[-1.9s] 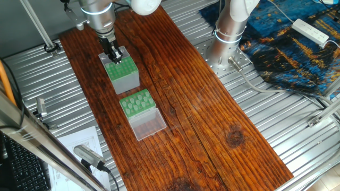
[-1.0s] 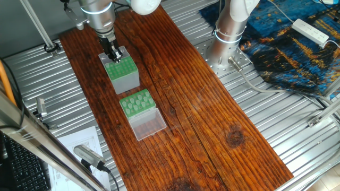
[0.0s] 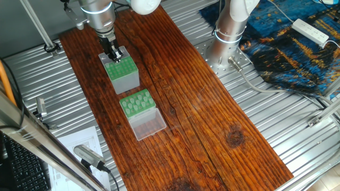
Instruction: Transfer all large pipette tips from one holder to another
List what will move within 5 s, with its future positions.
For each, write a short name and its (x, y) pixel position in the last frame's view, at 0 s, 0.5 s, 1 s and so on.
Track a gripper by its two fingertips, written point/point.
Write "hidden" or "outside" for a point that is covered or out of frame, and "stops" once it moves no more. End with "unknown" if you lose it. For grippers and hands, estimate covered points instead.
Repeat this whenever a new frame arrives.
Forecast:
large clear pipette tip: (117, 69) (116, 67) (116, 65) (115, 63) (113, 60) (112, 58) (110, 55) (109, 50) (109, 50) (114, 60) (118, 72)
gripper: (117, 64)/(114, 62) (117, 64)/(114, 62) (116, 64)/(115, 62) (114, 57)/(113, 55) (111, 53)/(110, 52) (109, 51)/(107, 50) (107, 46)/(106, 45) (105, 39)/(104, 38) (106, 42)/(104, 41) (112, 52)/(111, 51) (115, 64)/(114, 63)

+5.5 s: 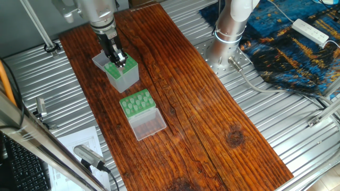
large clear pipette tip: (123, 78) (131, 81) (134, 82) (135, 83) (137, 85) (139, 89) (142, 94) stops
gripper: (120, 68)/(119, 67) (126, 72)/(124, 70) (130, 72)/(128, 70) (131, 74)/(129, 73) (132, 74)/(130, 73) (132, 75)/(131, 73) (133, 75)/(130, 72) (131, 71)/(128, 68) (114, 63)/(111, 61) (108, 68)/(105, 65) (107, 66)/(105, 63)

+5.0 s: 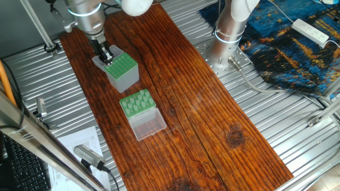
large clear pipette tip: (109, 72) (109, 72) (109, 72) (109, 72) (109, 72) (109, 72) (109, 72) (109, 71) (109, 70) (108, 68) (106, 64)
gripper: (108, 66)/(105, 63) (109, 66)/(106, 63) (109, 67)/(106, 65) (108, 67)/(106, 64) (108, 67)/(105, 65) (108, 67)/(105, 65) (108, 68)/(105, 66) (108, 68)/(105, 66) (107, 67)/(106, 66) (106, 62)/(104, 61) (100, 55)/(99, 54)

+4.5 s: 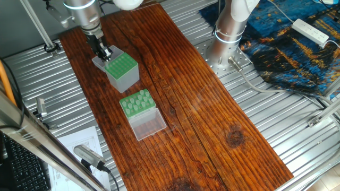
large clear pipette tip: (108, 68) (106, 64) (104, 60) (103, 60) (106, 68) (114, 80) (120, 84) (126, 86) (128, 87) (129, 87) (131, 89)
gripper: (106, 63)/(105, 62) (101, 56)/(100, 55) (100, 52)/(98, 50) (98, 51)/(97, 50) (102, 62)/(100, 61) (110, 73)/(109, 71) (115, 77)/(114, 76) (121, 78)/(120, 77) (123, 79)/(121, 77) stops

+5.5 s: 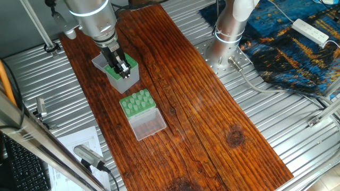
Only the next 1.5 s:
gripper: (125, 79)/(123, 76) (118, 74)/(115, 70) (101, 62)/(100, 62) (99, 62)/(99, 62)

